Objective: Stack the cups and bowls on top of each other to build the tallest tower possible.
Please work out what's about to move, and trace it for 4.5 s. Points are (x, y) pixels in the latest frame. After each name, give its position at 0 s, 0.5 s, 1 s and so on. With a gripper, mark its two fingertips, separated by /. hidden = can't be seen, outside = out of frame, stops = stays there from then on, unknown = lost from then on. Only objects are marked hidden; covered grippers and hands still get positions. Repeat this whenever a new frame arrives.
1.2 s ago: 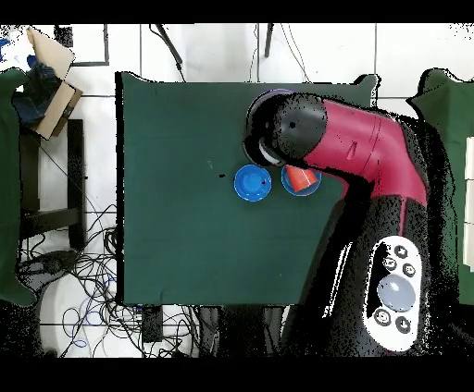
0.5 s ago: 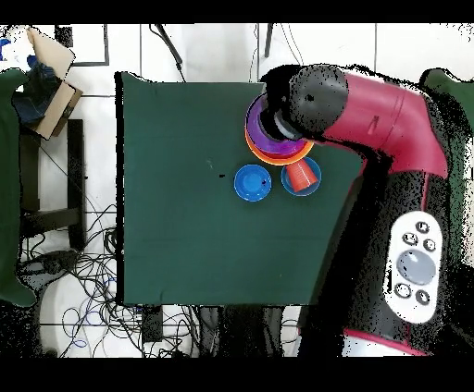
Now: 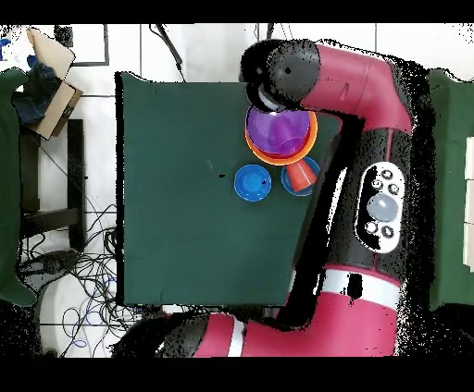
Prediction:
purple translucent bowl: (278, 124) (278, 124) (278, 124) (278, 124) (278, 124) (278, 124) (277, 123) (276, 119) (273, 114) (276, 117)
gripper: (282, 77)/(294, 90) (272, 73)/(284, 86) (276, 80)/(287, 92) (271, 80)/(283, 92) (266, 78)/(278, 88) (263, 83)/(275, 92) (255, 83)/(267, 92) (245, 80)/(257, 89) stops

